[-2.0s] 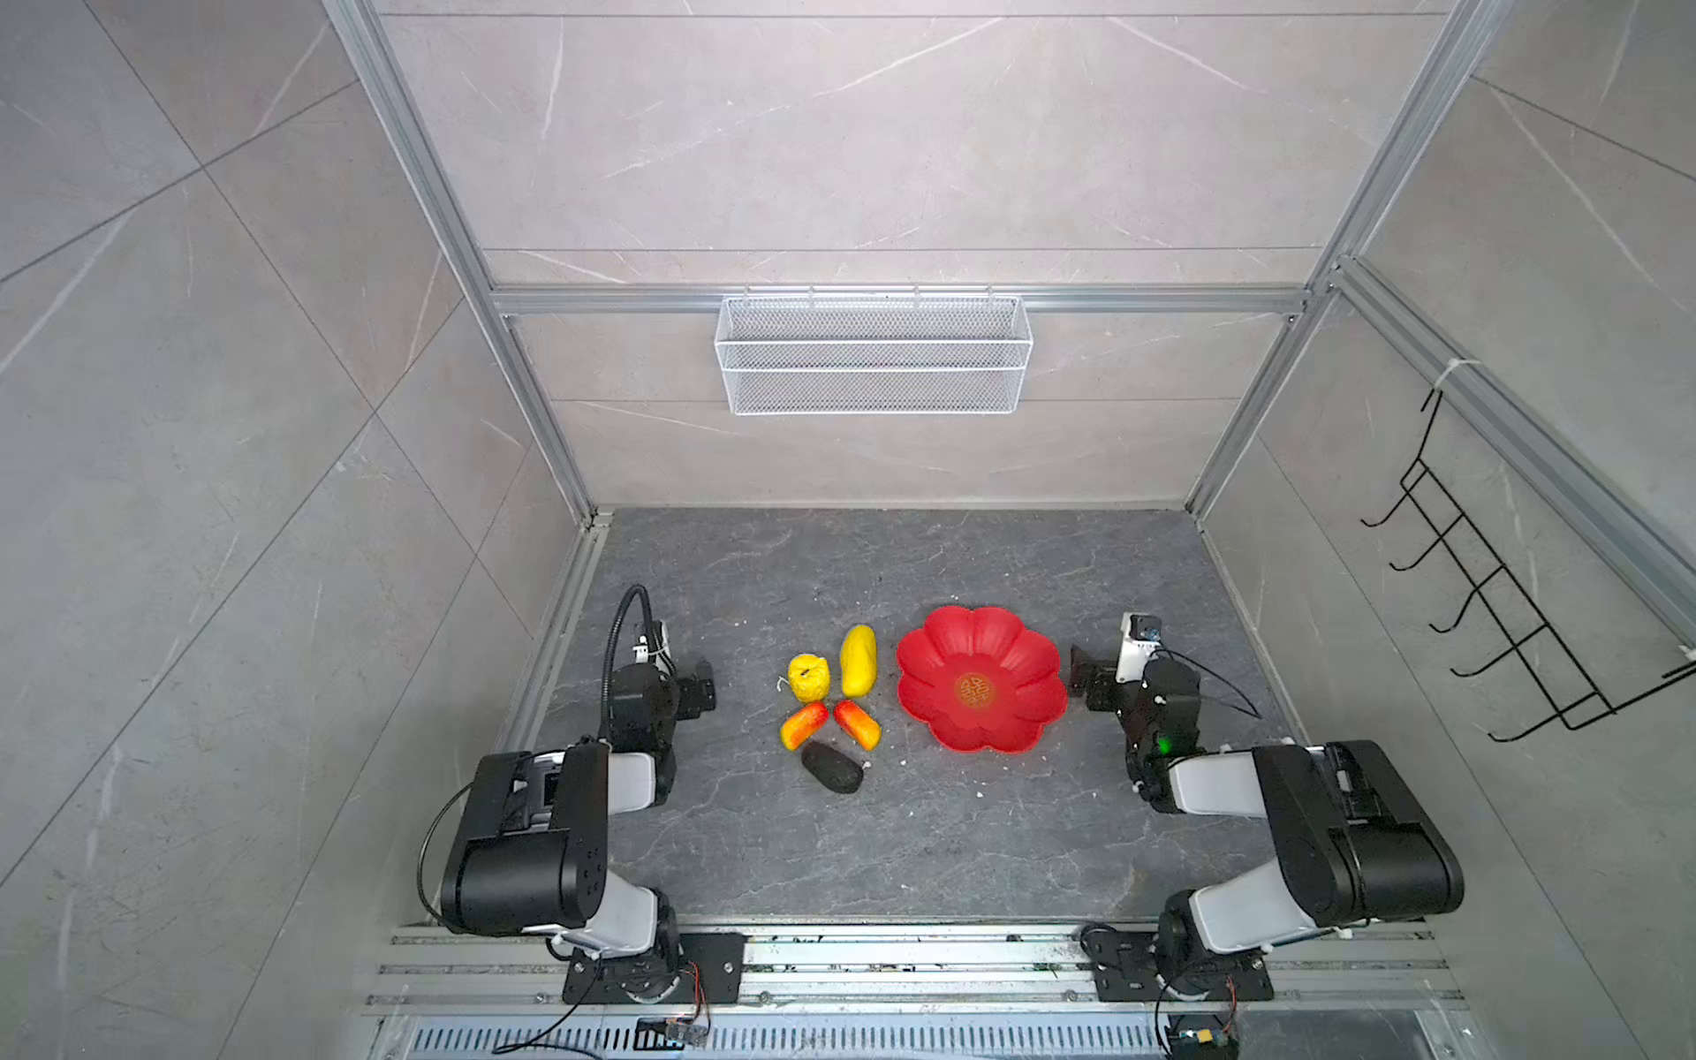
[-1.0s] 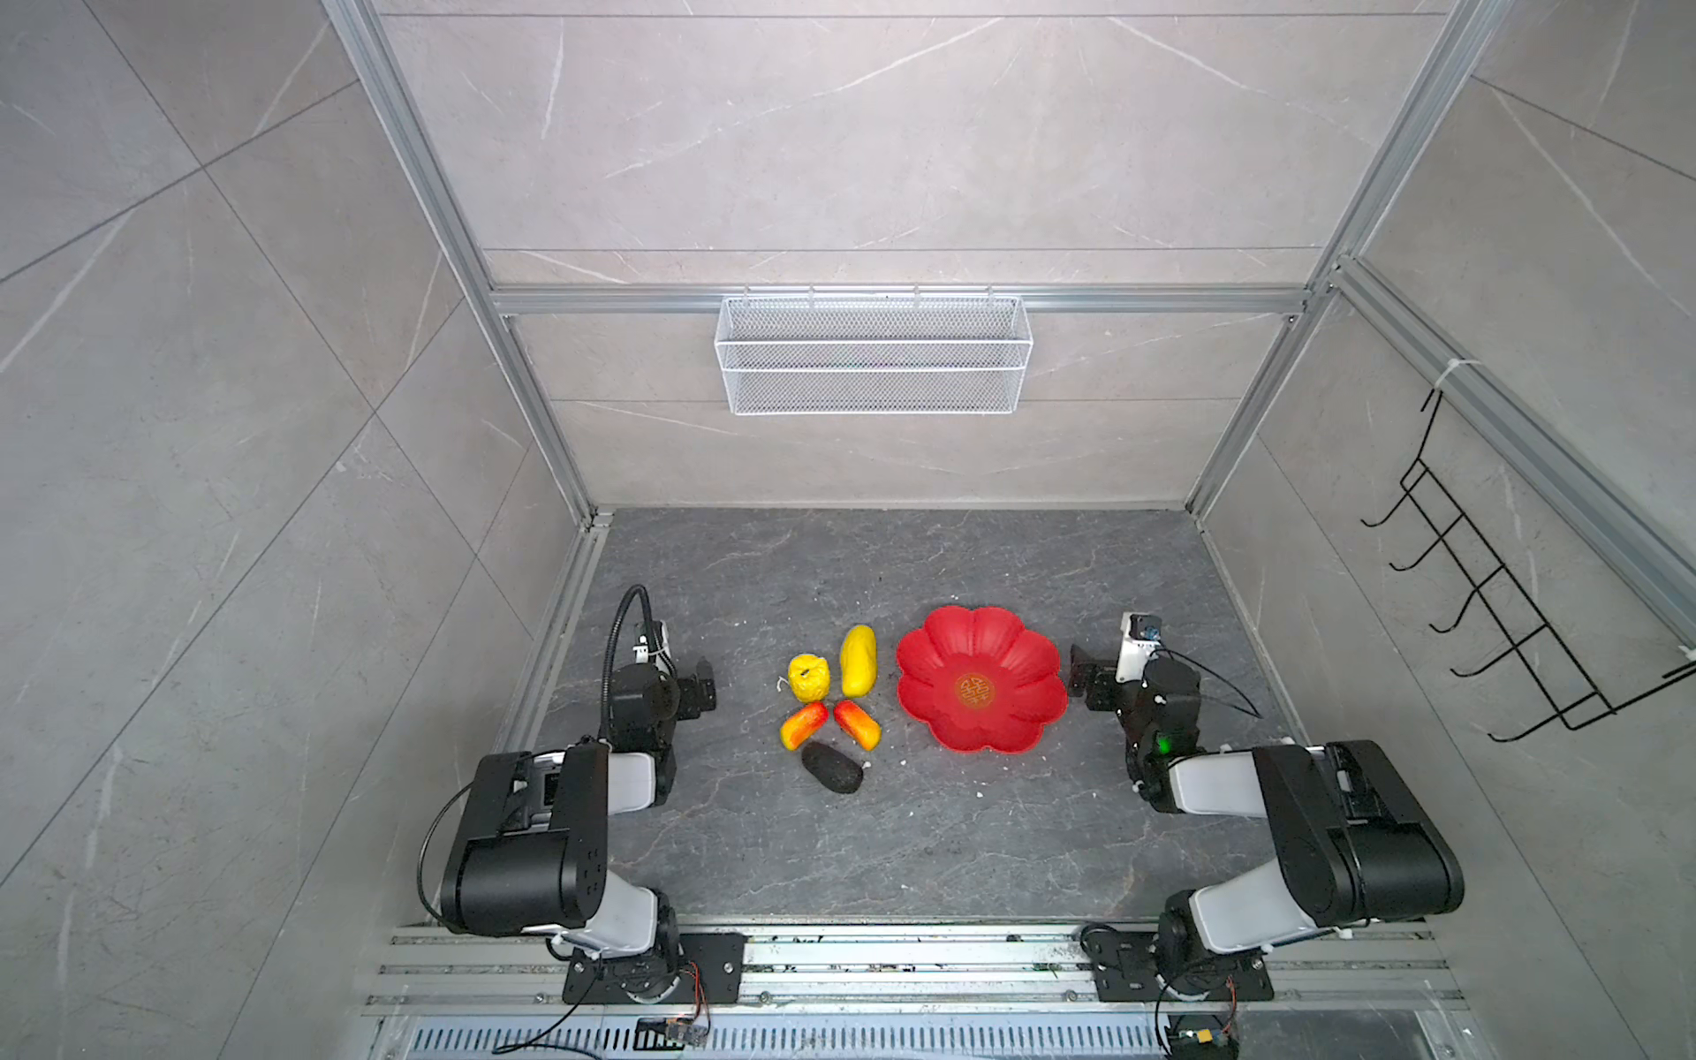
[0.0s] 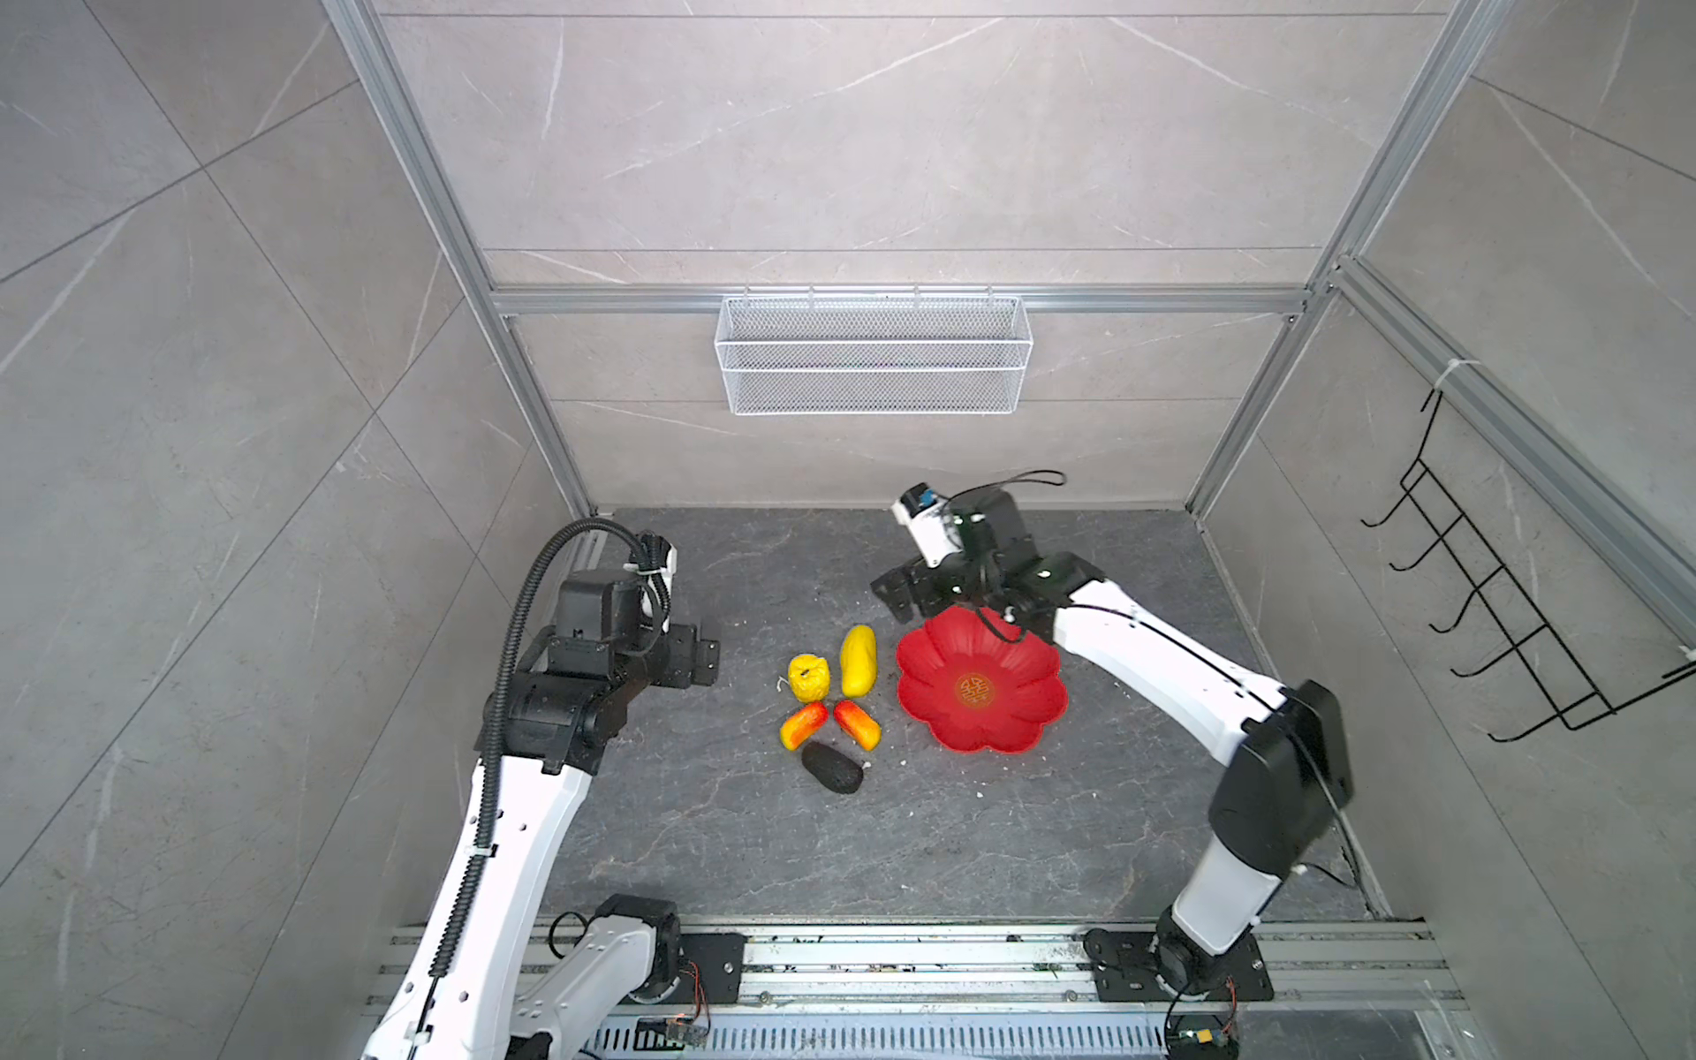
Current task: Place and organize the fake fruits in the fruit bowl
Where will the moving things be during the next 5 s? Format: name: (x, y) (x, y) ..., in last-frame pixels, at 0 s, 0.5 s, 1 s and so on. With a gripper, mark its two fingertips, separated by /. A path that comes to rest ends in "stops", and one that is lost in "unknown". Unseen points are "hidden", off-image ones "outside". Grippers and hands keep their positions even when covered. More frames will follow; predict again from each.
yellow apple: (808, 678) (808, 678) (808, 678) (810, 676) (926, 642) (978, 640) (972, 651) (972, 652) (972, 652) hidden hidden
left gripper: (716, 678)/(718, 647) (721, 708)/(729, 673) stops
right gripper: (898, 620)/(874, 583) (803, 689)/(776, 657) (809, 695)/(780, 665) (811, 689)/(786, 662) (931, 656)/(909, 628) (983, 651)/(965, 622) (972, 657)/(957, 628) (956, 659)/(937, 626) (883, 681)/(856, 647) (864, 676)/(818, 654) (876, 669)/(820, 656)

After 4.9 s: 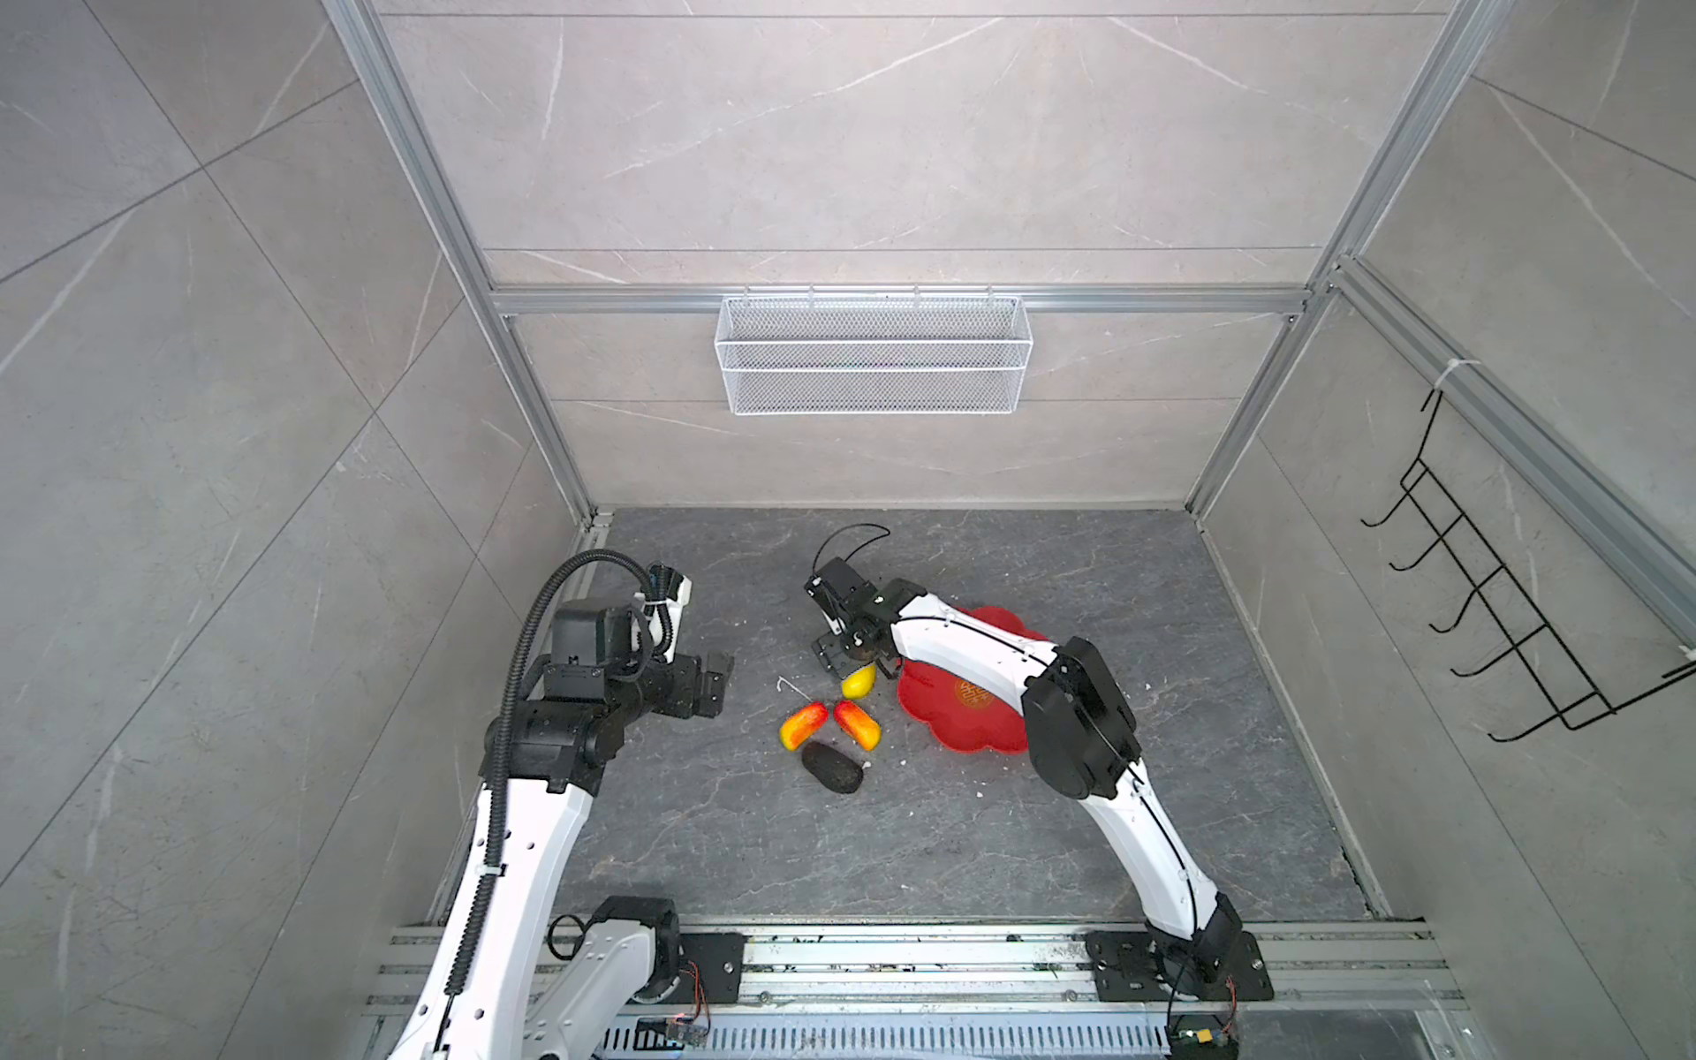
long yellow fruit: (859, 660) (853, 657) (954, 599) (1015, 653) (1014, 672) (1005, 681) hidden (1004, 681) stops
dark avocado: (832, 766) (832, 766) (832, 766) (832, 766) (832, 766) (832, 766) (832, 766) (832, 766) (832, 766) (850, 746) (934, 693)
right gripper: (877, 670)/(819, 655) (872, 662)/(830, 662) (972, 604)/(943, 604) (1033, 649)/(1000, 651) (1035, 661)/(999, 660) (999, 649)/(982, 617) (881, 727)/(852, 689) (841, 799)/(805, 767) (843, 800)/(808, 768) (865, 776)/(830, 749) (937, 720)/(915, 692)

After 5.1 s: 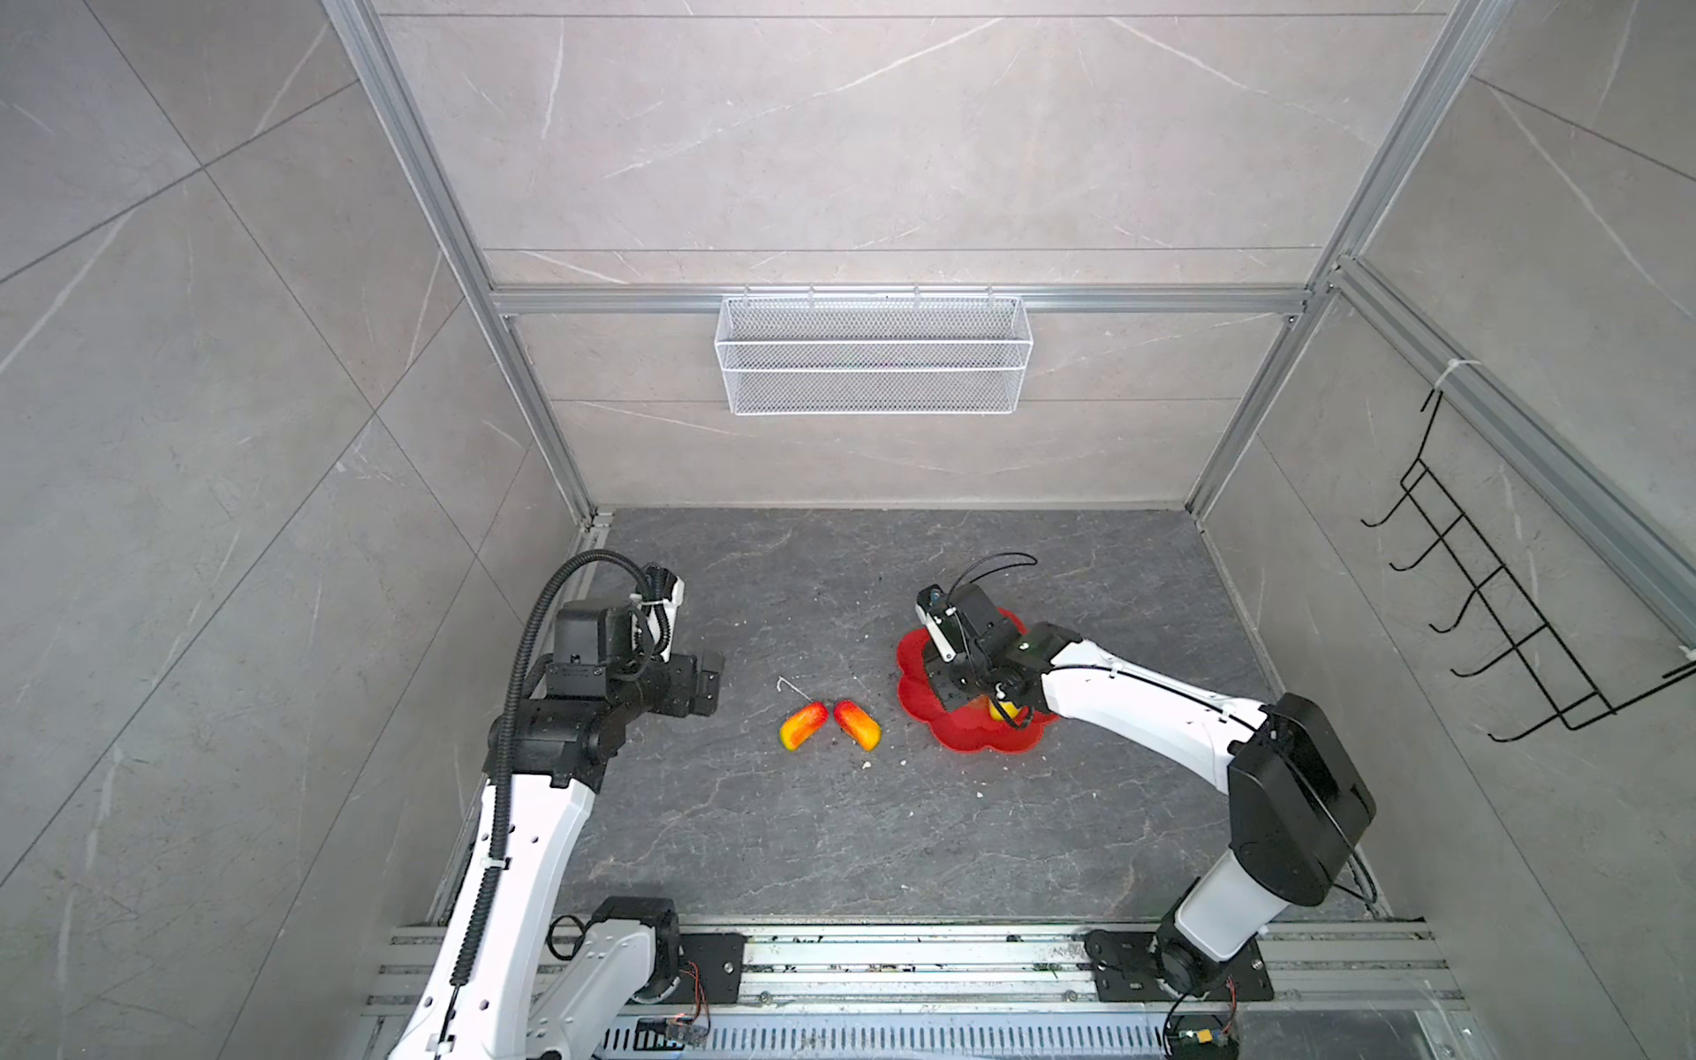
red-orange mango: (859, 723) (859, 723) (859, 723) (859, 723) (859, 723) hidden hidden (874, 712) (918, 677) (936, 668) (938, 678)
right gripper: (954, 708)/(936, 678) (962, 715)/(943, 689) (966, 723)/(945, 695) (965, 728)/(944, 693) (929, 714)/(903, 677) (881, 747)/(847, 714) (857, 755)/(827, 728) (873, 733)/(851, 708) (916, 698)/(898, 670) (930, 686)/(914, 660) (920, 689)/(901, 655)

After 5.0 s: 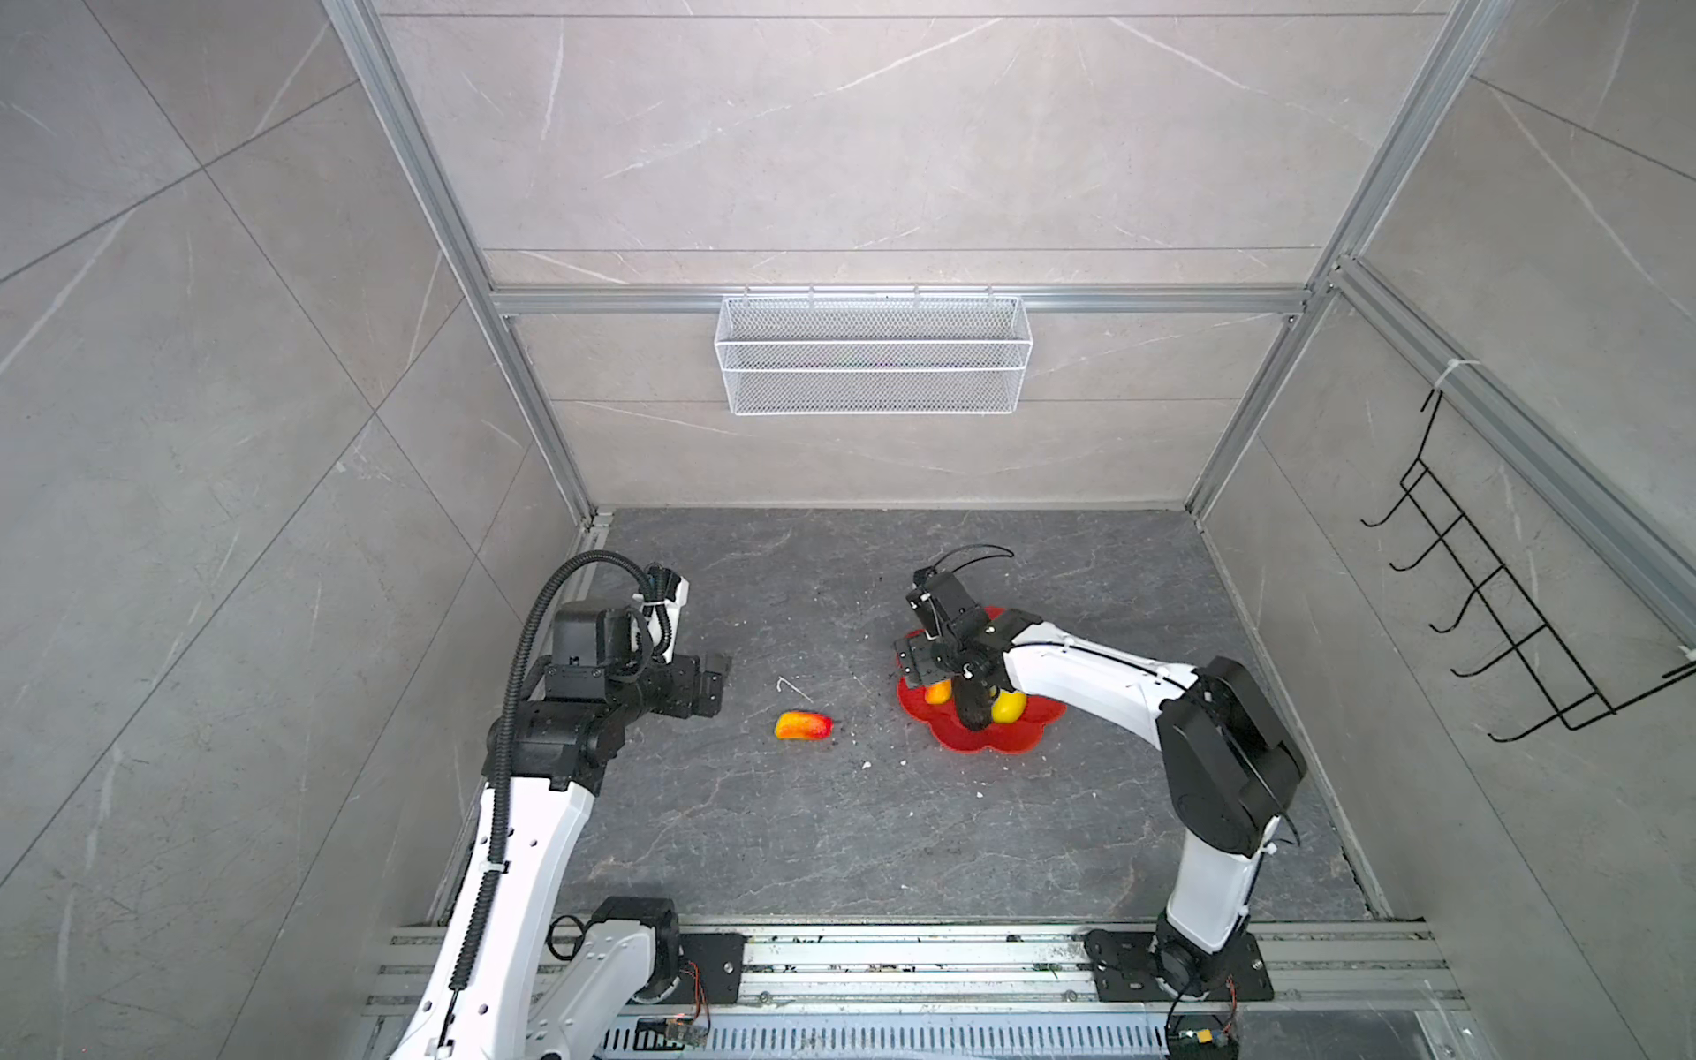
red-orange mango: (803, 726) (803, 726) (803, 726) (803, 723) (882, 673) (943, 705) stops
right gripper: (920, 689)/(901, 655) (830, 737)/(798, 705) (822, 768)/(790, 745) (830, 758)/(800, 734) (909, 721)/(882, 689) (962, 745)/(938, 713) (976, 735)/(952, 699) (1050, 675)/(1049, 631) (1112, 676)/(1127, 636) (1093, 689)/(1107, 649) (1081, 689)/(1089, 652)

